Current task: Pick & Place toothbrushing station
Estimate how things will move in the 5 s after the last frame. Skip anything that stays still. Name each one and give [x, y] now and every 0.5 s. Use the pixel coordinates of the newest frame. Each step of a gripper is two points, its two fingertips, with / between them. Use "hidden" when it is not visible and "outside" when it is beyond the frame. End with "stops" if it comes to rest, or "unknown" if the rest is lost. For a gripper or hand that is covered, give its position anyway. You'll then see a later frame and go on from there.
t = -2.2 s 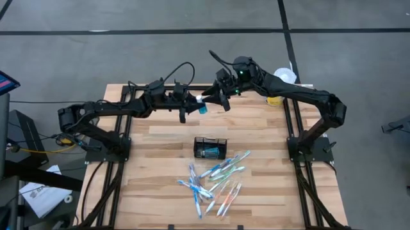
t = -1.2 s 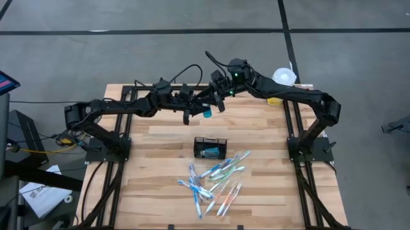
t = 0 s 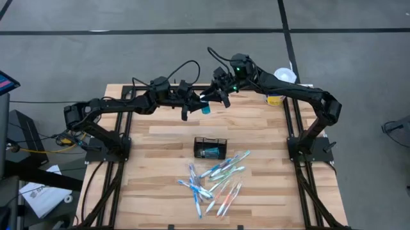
small blue mouthwash bottle: [205, 105] [205, 104] [205, 104] [204, 104] [208, 103] [213, 102] [210, 121] [205, 139] [205, 138] [210, 139] [212, 141]
robot's left gripper: [208, 100]/[208, 103] [208, 98]/[208, 101] [208, 97]/[208, 100] [208, 95]/[208, 101] [207, 101]/[206, 106] [198, 93]/[199, 98] [197, 89]/[198, 95] stops
robot's right gripper: [201, 100]/[200, 97] [201, 102]/[200, 98] [201, 101]/[200, 98] [201, 100]/[200, 98] [204, 88]/[204, 86] [212, 94]/[212, 92] [212, 119]/[213, 117] [202, 135]/[203, 132] [204, 131]/[205, 129] [207, 135]/[207, 132] [209, 137]/[209, 134]

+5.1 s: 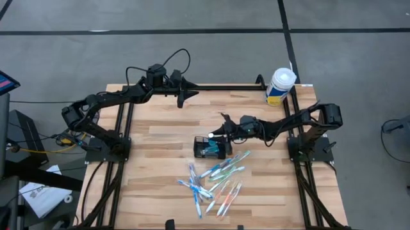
robot's left gripper: [198, 87]/[199, 92] [198, 87]/[199, 92] [198, 88]/[199, 93] [201, 76]/[200, 82] [185, 70]/[181, 76] [188, 84]/[185, 90] [188, 107]/[189, 112] [188, 104]/[190, 109] [188, 104]/[191, 109] [192, 110]/[195, 114] [194, 112]/[196, 117]
robot's right gripper: [209, 138]/[209, 134] [210, 139]/[210, 130] [211, 135]/[210, 126] [221, 98]/[223, 90] [230, 86]/[233, 82] [236, 102]/[239, 98] [252, 134]/[254, 127] [251, 151]/[252, 145] [247, 153]/[247, 147] [245, 160]/[245, 154] [245, 161]/[244, 156]

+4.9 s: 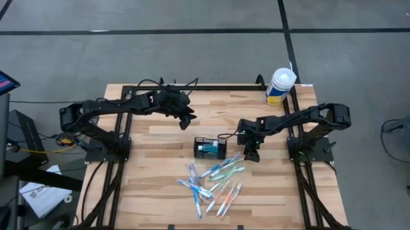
wrapped green toothbrush: [230, 165] [227, 161] [241, 162] [227, 131] [219, 96] [225, 63] [214, 56] [199, 60] [199, 60] [197, 64] [197, 68]
robot's left gripper: [194, 112]/[196, 117] [195, 112]/[197, 117] [197, 110]/[199, 114] [207, 98]/[208, 103] [202, 85]/[204, 89] [200, 69]/[199, 73] [205, 76]/[204, 79] [207, 83]/[206, 87] stops
robot's right gripper: [245, 160]/[244, 155] [244, 162]/[244, 161] [255, 160]/[255, 160] [238, 134]/[238, 134] [229, 107]/[229, 107] [228, 79]/[228, 79] [218, 72]/[218, 72] [204, 75]/[204, 75] [203, 76]/[203, 76] [202, 80]/[202, 80] [201, 81]/[201, 81]

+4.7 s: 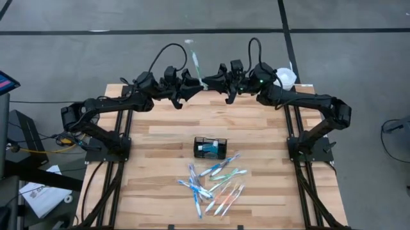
wrapped green toothbrush: [197, 65] [196, 70] [195, 73] [195, 72] [194, 71] [194, 73] [195, 68] [202, 65] [206, 90] [193, 109] [192, 112]
robot's left gripper: [205, 81]/[203, 86] [205, 83]/[203, 88] [203, 84]/[203, 85] [204, 85]/[203, 86] [204, 80]/[202, 86] [203, 79]/[202, 84] [201, 79]/[200, 82] [204, 86]/[204, 87] [193, 111]/[193, 112] [181, 124]/[181, 124] [183, 123]/[183, 122]
robot's right gripper: [202, 79]/[202, 79] [197, 82]/[197, 82] [195, 78]/[195, 78] [194, 79]/[194, 79] [196, 77]/[196, 77] [195, 80]/[195, 80] [195, 80]/[195, 80] [200, 79]/[200, 78] [224, 75]/[222, 72] [227, 98]/[226, 95] [214, 100]/[213, 96]

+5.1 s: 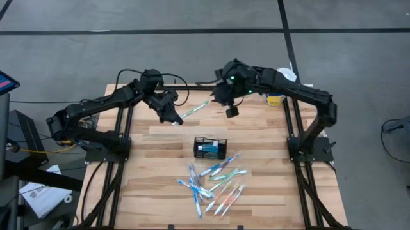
wrapped green toothbrush: [192, 112] [191, 110] [191, 108] [190, 107] [191, 106] [194, 106] [194, 106] [196, 108] [197, 108] [200, 108] [210, 106]
robot's left gripper: [182, 124]/[182, 123] [183, 122]/[183, 122] [183, 122]/[183, 122] [183, 121]/[183, 120] [187, 121]/[187, 121] [190, 119]/[190, 119] [191, 118]/[191, 118] [191, 120]/[191, 120] [191, 122]/[191, 122] [191, 122]/[191, 122] [193, 108]/[191, 106]
robot's right gripper: [211, 100]/[210, 96] [207, 108]/[205, 104] [205, 101]/[204, 97] [203, 104]/[202, 100] [196, 108]/[194, 100] [196, 111]/[193, 104] [194, 111]/[192, 104] [197, 111]/[194, 105] [196, 112]/[193, 106] [194, 109]/[194, 108] [209, 111]/[208, 110]

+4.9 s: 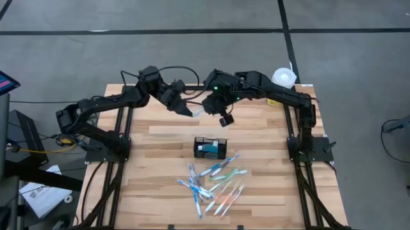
wrapped green toothbrush: [209, 107] [217, 103] [233, 103] [248, 116] [249, 125] [237, 123] [224, 123] [220, 128] [221, 131] [225, 134] [227, 137]
robot's left gripper: [193, 113]/[191, 112] [191, 83]/[189, 85] [190, 80]/[189, 82] [190, 80]/[189, 82] [192, 82]/[191, 84] [192, 77]/[192, 80] [192, 77]/[192, 81] [192, 77]/[192, 81] [192, 77]/[192, 81] [192, 78]/[192, 82] [192, 86]/[192, 89]
robot's right gripper: [207, 110]/[206, 109] [209, 103]/[209, 103] [222, 96]/[222, 96] [246, 108]/[246, 107] [245, 124]/[245, 124] [237, 118]/[237, 118] [217, 115]/[217, 115] [218, 122]/[218, 121] [217, 126]/[217, 125] [221, 127]/[221, 127] [223, 129]/[223, 128]

